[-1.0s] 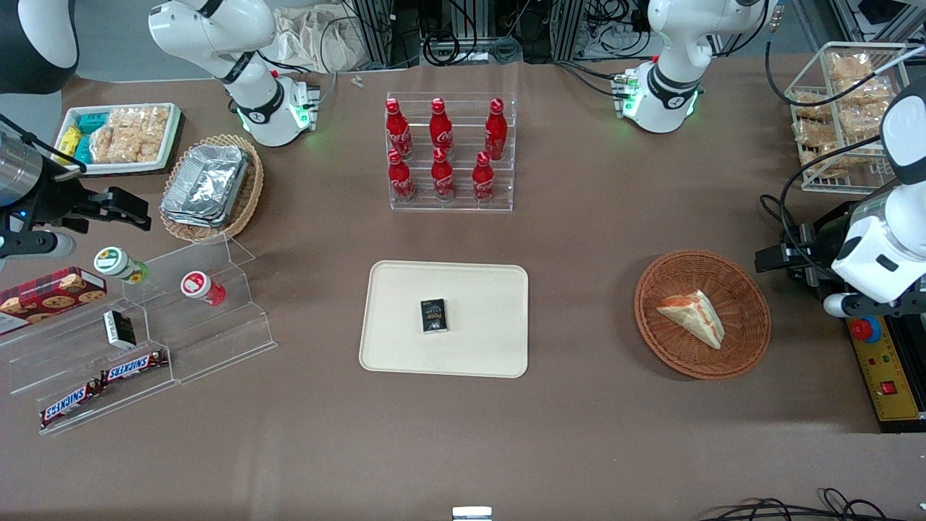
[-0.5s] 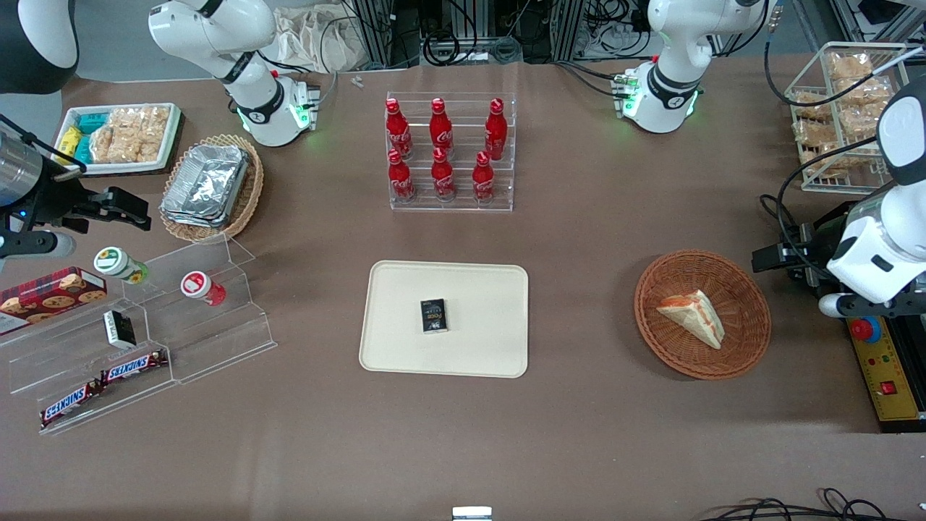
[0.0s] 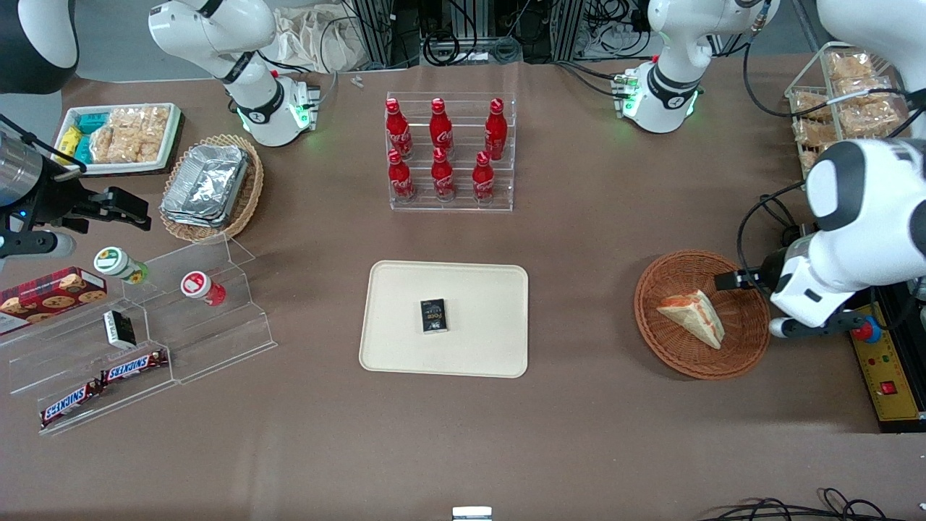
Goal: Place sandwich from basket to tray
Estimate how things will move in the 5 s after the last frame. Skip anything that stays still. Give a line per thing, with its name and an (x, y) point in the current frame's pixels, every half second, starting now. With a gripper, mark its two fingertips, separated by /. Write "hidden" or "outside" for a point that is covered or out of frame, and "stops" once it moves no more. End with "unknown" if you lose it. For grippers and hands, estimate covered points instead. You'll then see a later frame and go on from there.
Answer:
triangular sandwich: (694, 316) (694, 316) (694, 316) (694, 316) (706, 289) (709, 268) (633, 271) (548, 288) (511, 305) (501, 310) (501, 310)
gripper: (718, 291)/(763, 284) (703, 322)/(735, 302) (690, 321)/(718, 298) (696, 323)/(711, 308) (713, 293)/(718, 288) (734, 269)/(740, 264) (630, 260)/(637, 258) (529, 284)/(535, 284) (502, 305)/(507, 306) (492, 305)/(512, 306) (536, 304)/(581, 302)

